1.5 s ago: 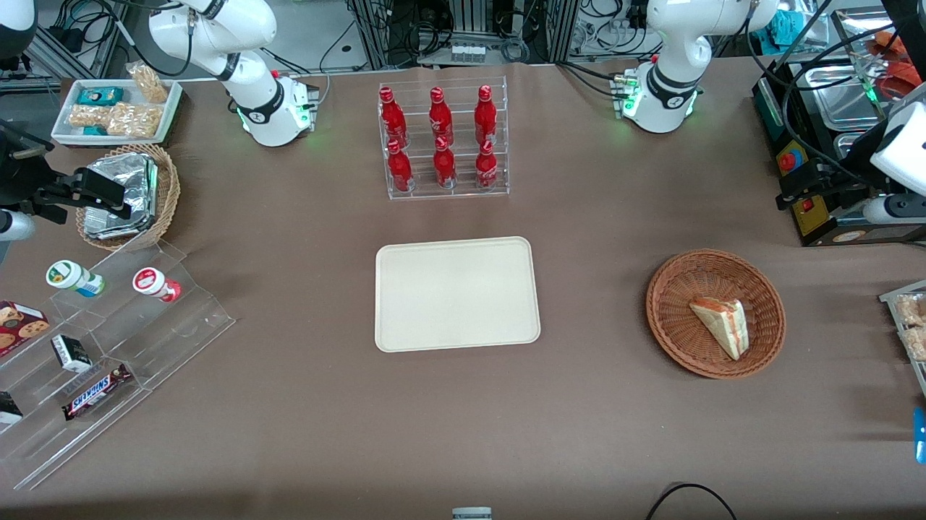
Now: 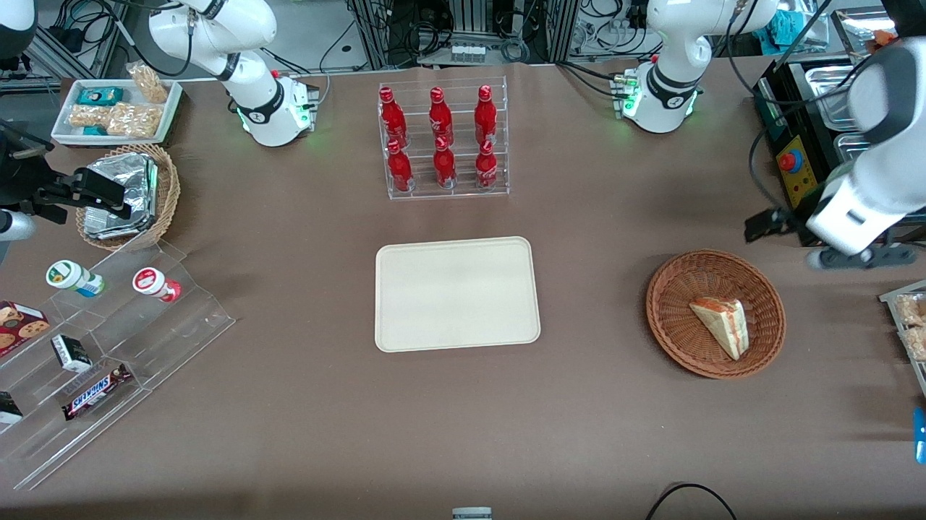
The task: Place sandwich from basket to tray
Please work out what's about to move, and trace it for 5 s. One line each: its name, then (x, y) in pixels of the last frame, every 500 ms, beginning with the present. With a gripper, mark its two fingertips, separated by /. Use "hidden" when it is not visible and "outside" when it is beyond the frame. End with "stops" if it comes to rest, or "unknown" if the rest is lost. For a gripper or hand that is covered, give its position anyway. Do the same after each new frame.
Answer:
triangular sandwich: (722, 324) (722, 324) (722, 324) (720, 325) (674, 315) (578, 307) (490, 300) (457, 298) stops
gripper: (748, 239)/(798, 236) (716, 293)/(757, 287) (718, 325)/(747, 303) (717, 325)/(731, 313) (693, 306)/(700, 302) (569, 290)/(575, 289) (481, 281)/(487, 281) (447, 281)/(453, 281) (434, 285)/(462, 283) (470, 270)/(513, 267) (573, 278)/(619, 276)

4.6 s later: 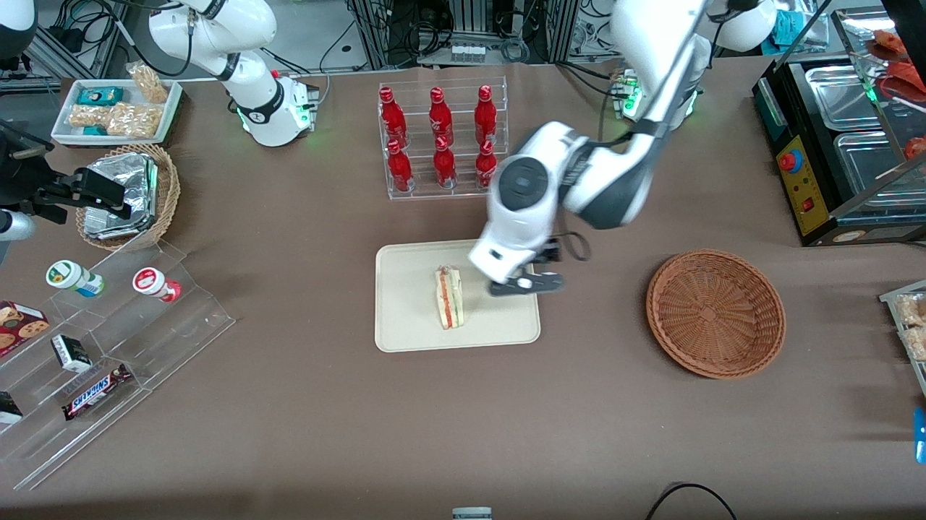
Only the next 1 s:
gripper: (493, 269)/(537, 265) (592, 274)/(639, 273) (695, 233)/(750, 235)

